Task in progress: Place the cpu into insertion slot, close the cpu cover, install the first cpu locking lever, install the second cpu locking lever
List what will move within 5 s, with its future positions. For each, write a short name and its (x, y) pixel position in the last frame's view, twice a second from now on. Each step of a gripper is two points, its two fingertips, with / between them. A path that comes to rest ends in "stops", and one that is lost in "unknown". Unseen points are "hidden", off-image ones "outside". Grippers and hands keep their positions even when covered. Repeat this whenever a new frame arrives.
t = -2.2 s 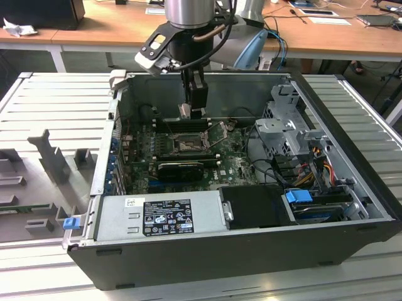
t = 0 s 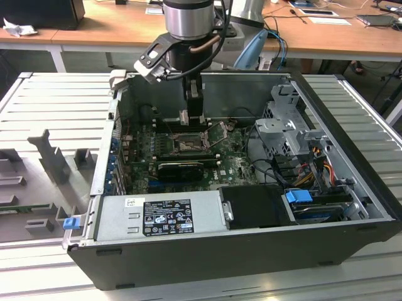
silver CPU chip: (192, 118) (192, 118) (192, 119) (192, 120) (192, 121) (192, 122) (192, 125) (191, 128) (191, 131) (191, 133) (190, 135)
gripper: (194, 126)/(192, 112) (194, 126)/(192, 113) (194, 127)/(192, 114) (194, 128)/(192, 115) (194, 129)/(192, 115) (194, 130)/(192, 117) (193, 132)/(192, 118) (193, 135)/(192, 121) (193, 138)/(191, 125) (192, 142)/(191, 129) (194, 144)/(192, 132)

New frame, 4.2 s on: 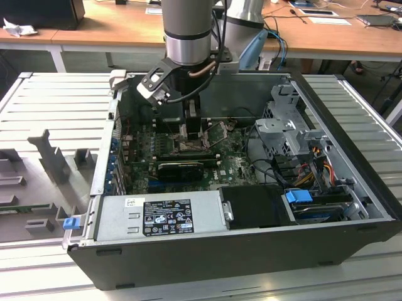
silver CPU chip: (191, 132) (191, 134) (190, 135) (190, 137) (190, 139) stops
gripper: (193, 140)/(191, 126) (194, 142)/(193, 129) (193, 145)/(192, 132) (192, 146)/(190, 133) (191, 147)/(189, 134) (190, 148)/(189, 136) stops

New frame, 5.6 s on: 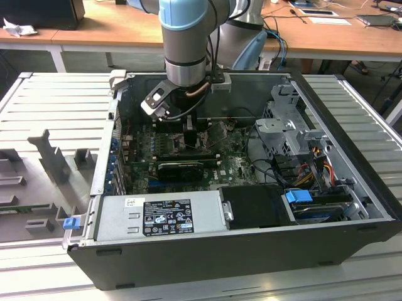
gripper: (191, 149)/(190, 135) (191, 149)/(190, 135) (191, 149)/(190, 134) (191, 149)/(190, 134) (191, 148)/(190, 134) (191, 148)/(190, 133) (191, 146)/(190, 131) (191, 144)/(190, 130) (191, 142)/(190, 134) (191, 139)/(191, 138) (191, 138)/(191, 138)

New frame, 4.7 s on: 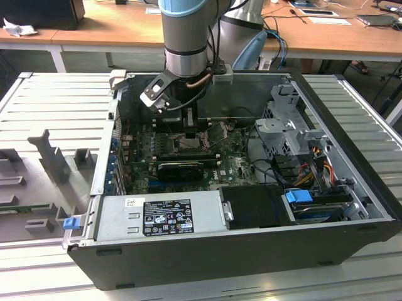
gripper: (191, 138)/(191, 138) (191, 137)/(191, 137) (197, 138)/(196, 137) (199, 136)/(199, 135) (199, 128)/(199, 128) (208, 128)/(207, 128) (218, 128)/(218, 128) (225, 128)/(225, 128) (229, 128)/(229, 128) (232, 128)/(232, 128) (234, 129)/(234, 129)

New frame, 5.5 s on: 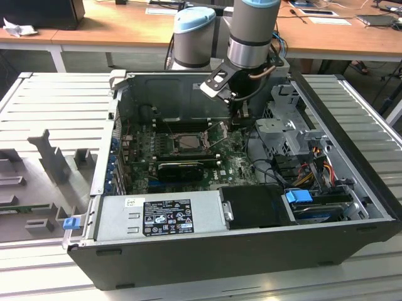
metal CPU socket cover: (215, 135) (215, 134) (213, 133) (211, 132) (209, 132) (207, 132) (202, 133) (194, 136) (192, 137) (191, 139) (191, 140)
gripper: (234, 131)/(234, 130) (231, 130)/(231, 130) (227, 130)/(227, 130) (223, 130)/(223, 130) (221, 130)/(221, 130) (218, 131)/(218, 130) (213, 131)/(213, 131) (207, 131)/(207, 131) (202, 133)/(202, 133) (199, 136)/(199, 136) (194, 136)/(194, 136)

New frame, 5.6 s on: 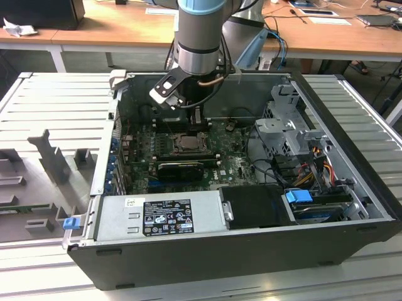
gripper: (192, 136)/(192, 136) (191, 135)/(191, 135) (191, 135)/(191, 135) (191, 134)/(191, 134) (191, 134)/(191, 134) (191, 134)/(191, 134) (191, 133)/(191, 133) (192, 129)/(192, 129) (192, 126)/(192, 126) stops

